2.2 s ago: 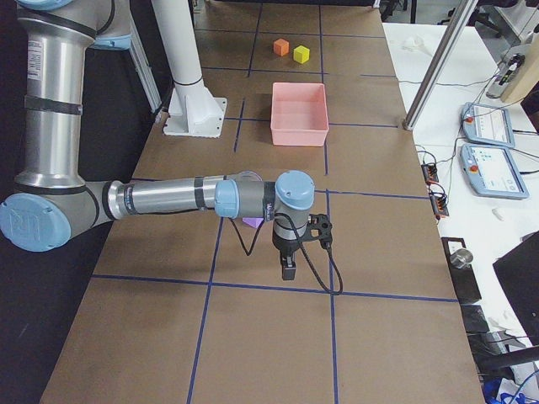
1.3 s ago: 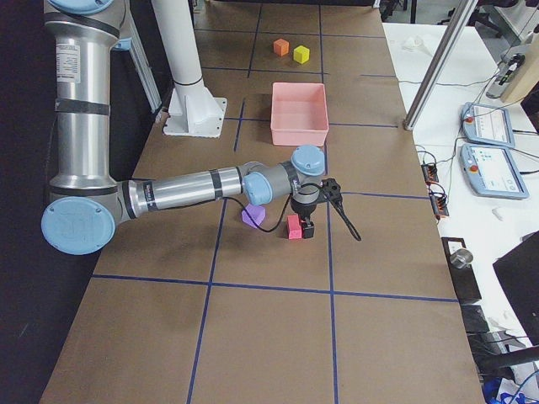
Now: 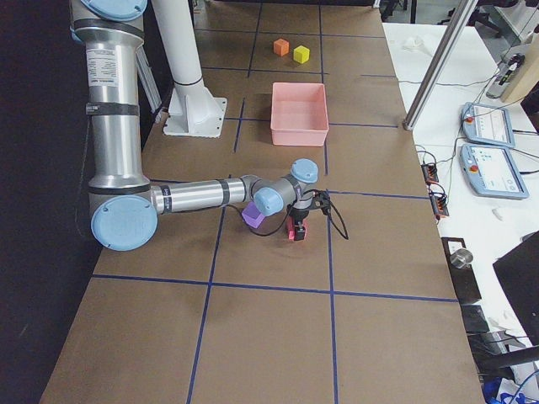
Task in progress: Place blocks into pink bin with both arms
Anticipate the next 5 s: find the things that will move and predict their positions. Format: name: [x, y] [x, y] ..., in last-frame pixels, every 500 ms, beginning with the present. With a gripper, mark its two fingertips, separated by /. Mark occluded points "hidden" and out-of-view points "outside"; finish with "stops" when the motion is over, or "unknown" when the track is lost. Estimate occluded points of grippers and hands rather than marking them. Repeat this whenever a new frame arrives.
red block: [296, 229] [307, 199] [305, 168] [296, 135] [291, 113] stops
yellow block: [302, 55] [302, 55] [302, 55] [302, 55] [302, 55] hidden hidden hidden hidden hidden [315, 56]
robot's left gripper: outside outside outside outside [302, 10]/[295, 15] [306, 22]/[298, 27] [305, 39]/[297, 45] [302, 49]/[294, 54] [303, 52]/[295, 58] [305, 55]/[301, 59] [316, 55]/[314, 59]
robot's right gripper: [293, 220]/[297, 239] [301, 200]/[304, 213] [316, 143]/[317, 155] [306, 97]/[304, 107] [294, 84]/[289, 97] [299, 91]/[297, 105] [303, 102]/[303, 117] [303, 105]/[303, 121] [302, 107]/[303, 123] [308, 113]/[310, 129] [303, 147]/[310, 165]

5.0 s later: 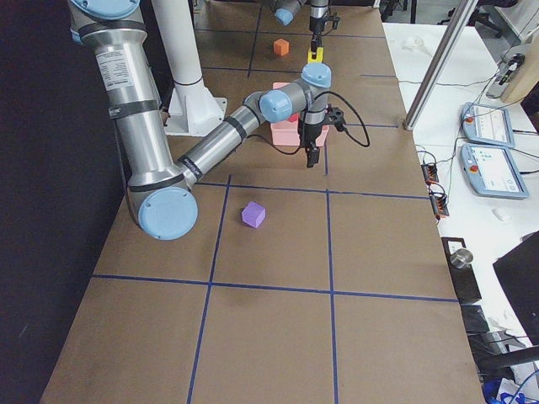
purple block: [253, 215] [253, 215] [253, 215] [253, 215] [253, 216] [253, 215] [259, 200] [275, 159] [291, 118] [287, 122] [284, 125]
yellow block: [315, 56] [314, 77] [312, 98] [312, 105] stops
robot's left gripper: [316, 55]/[314, 59] [310, 71]/[311, 76] [307, 74]/[307, 83] [306, 74]/[307, 83] [306, 74]/[306, 83] [306, 74]/[306, 83] [305, 73]/[304, 82] [304, 68]/[302, 77] [308, 55]/[301, 64] [308, 39]/[298, 46] [301, 31]/[290, 37]
robot's right gripper: [303, 147]/[310, 165] [280, 182]/[290, 202] [271, 190]/[284, 208] [255, 193]/[272, 207] [245, 202]/[262, 216] [241, 210]/[258, 224] [248, 204]/[258, 215] [267, 166]/[270, 178] [286, 114]/[283, 124] [290, 87]/[284, 97] [288, 87]/[284, 102]

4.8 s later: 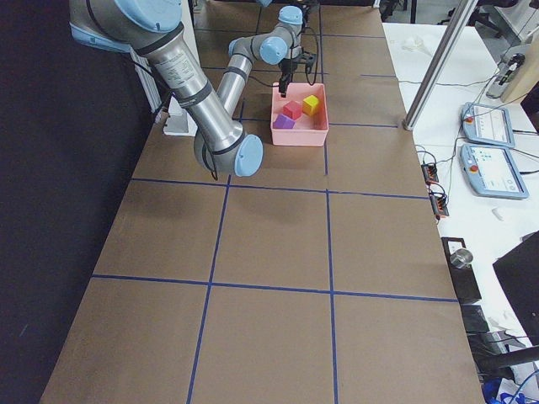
orange block: hidden [281, 47] [281, 47] [281, 47] [281, 47] [281, 47] [281, 47] [281, 47] [280, 48] [297, 47] [308, 54]
robot's left gripper: [303, 32]/[293, 39] [297, 28]/[285, 34] [293, 25]/[282, 30] [293, 27]/[281, 32] [291, 30]/[281, 36] [288, 34]/[279, 39] [287, 42]/[278, 46] [288, 47]/[280, 51] [286, 48]/[280, 50] [302, 45]/[297, 48] [318, 51]/[316, 55]
robot's right gripper: [289, 83]/[284, 97] [289, 98]/[289, 113] [297, 122]/[302, 140] [291, 164]/[302, 184] [284, 184]/[297, 205] [283, 187]/[295, 208] [283, 187]/[295, 208] [282, 188]/[294, 209] [282, 188]/[294, 209] [277, 197]/[289, 220] [267, 219]/[280, 244]

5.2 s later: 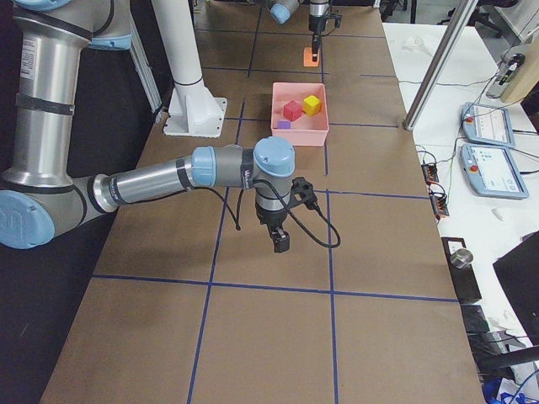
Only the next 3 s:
orange block: [311, 57] [313, 87] [315, 117] [312, 121] stops
robot's left gripper: [316, 58]/[315, 62] [308, 88]/[309, 95] [304, 88]/[305, 98] [307, 66]/[303, 75] [321, 24]/[314, 32] outside outside
robot's right gripper: [265, 224]/[278, 250] [263, 231]/[276, 257] [263, 232]/[275, 259] [257, 239]/[268, 266] [256, 247]/[262, 277] [263, 245]/[266, 276] [263, 246]/[266, 276]

